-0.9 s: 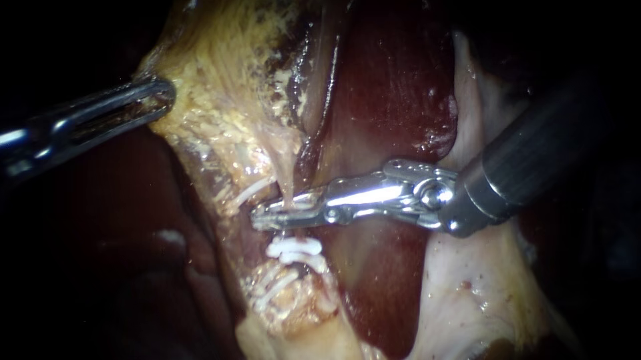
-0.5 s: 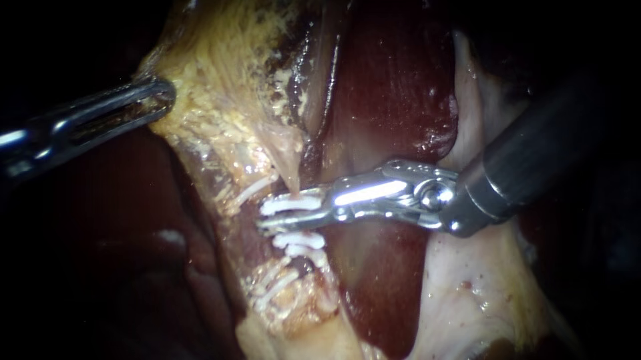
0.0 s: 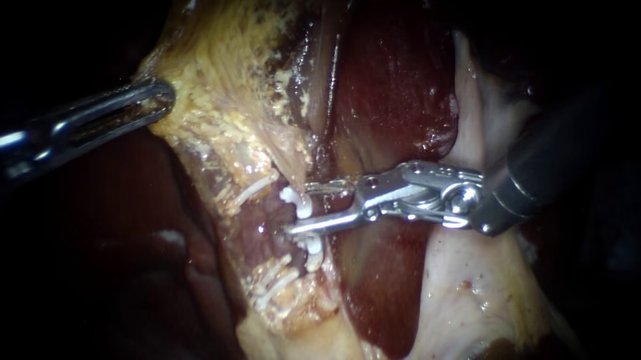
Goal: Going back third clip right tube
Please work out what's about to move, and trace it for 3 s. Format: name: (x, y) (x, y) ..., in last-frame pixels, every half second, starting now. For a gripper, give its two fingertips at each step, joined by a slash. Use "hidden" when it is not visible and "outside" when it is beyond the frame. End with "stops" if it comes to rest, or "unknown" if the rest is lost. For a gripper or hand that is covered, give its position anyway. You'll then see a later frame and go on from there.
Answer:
white surgical clip: (297, 202) (292, 206) (290, 204) (290, 203) (289, 205) (306, 203) (319, 202)
yellowish gallbladder with clipped tubes: (250, 125) (250, 125) (250, 125) (253, 126) (253, 126) (274, 128) (291, 131)
left gripper: (172, 90)/(170, 104) (172, 90)/(170, 104) (173, 91)/(171, 105) (172, 91)/(170, 105) (171, 92)/(169, 106) (214, 99)/(211, 113) (265, 99)/(262, 113)
right gripper: (297, 187)/(285, 231) (277, 196)/(267, 246) (290, 186)/(279, 233) (334, 169)/(331, 224) (373, 160)/(382, 225) (370, 161)/(378, 228) (366, 164)/(374, 231)

